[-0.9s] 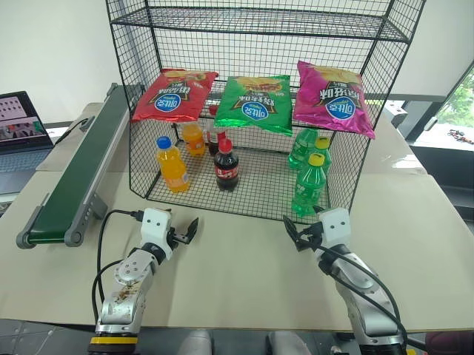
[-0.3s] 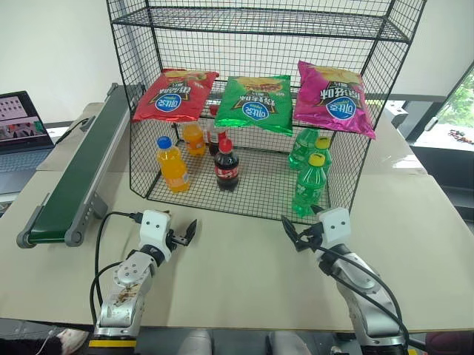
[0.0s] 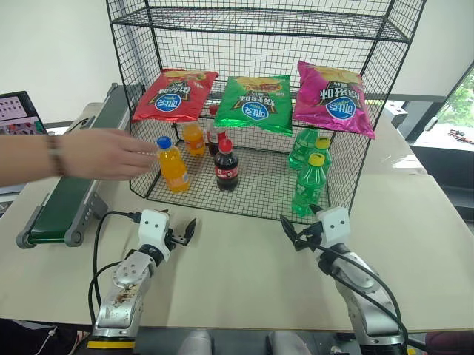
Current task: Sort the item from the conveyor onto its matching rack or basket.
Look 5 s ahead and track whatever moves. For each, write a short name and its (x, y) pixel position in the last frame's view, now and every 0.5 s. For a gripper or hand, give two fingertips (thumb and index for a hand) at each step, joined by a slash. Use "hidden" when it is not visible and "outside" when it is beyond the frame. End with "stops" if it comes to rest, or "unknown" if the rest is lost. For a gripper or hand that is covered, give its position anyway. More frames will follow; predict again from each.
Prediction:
cola bottle with red cap: (227, 166) (210, 165) (97, 79) (104, 71) (99, 83) (92, 98) (79, 116) (62, 138) (42, 167) (24, 200) (41, 197)
left gripper: (167, 210)/(196, 218) (167, 207)/(196, 216) (164, 208)/(193, 217) (164, 209)/(193, 217) (120, 196)/(155, 202) (23, 197)/(62, 193) (0, 202)/(28, 193) (0, 196)/(36, 188) (0, 198)/(36, 190) (7, 198)/(33, 194) (33, 191)/(59, 190)
right gripper: (280, 214)/(309, 204) (278, 214)/(307, 204) (275, 213)/(305, 202) (274, 214)/(304, 204) (263, 213)/(287, 195) (223, 218)/(232, 181) (202, 218)/(204, 173) (199, 216)/(201, 170) (199, 217)/(202, 170) (199, 215)/(202, 170) (210, 218)/(216, 176)
human hand: (141, 141)/(158, 147) (201, 150)/(224, 155) (92, 66)/(109, 72) (100, 57)/(113, 60) outside outside outside outside outside outside outside

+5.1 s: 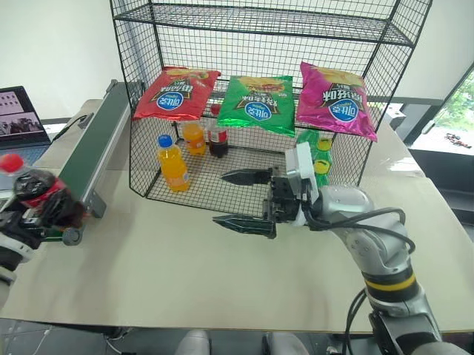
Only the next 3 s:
cola bottle with red cap: (46, 195) (190, 169) (228, 155) (230, 164) stops
left gripper: (39, 189)/(65, 189) (181, 166)/(205, 171) (221, 154)/(242, 159) (221, 163)/(243, 168) (203, 171)/(236, 181) (170, 204)/(200, 212) (167, 214)/(196, 223)
right gripper: (213, 219)/(220, 177) (244, 203)/(269, 180) (254, 205)/(282, 188) (256, 198)/(284, 182) (254, 197)/(282, 182) (267, 214)/(295, 201) (281, 221)/(312, 214)

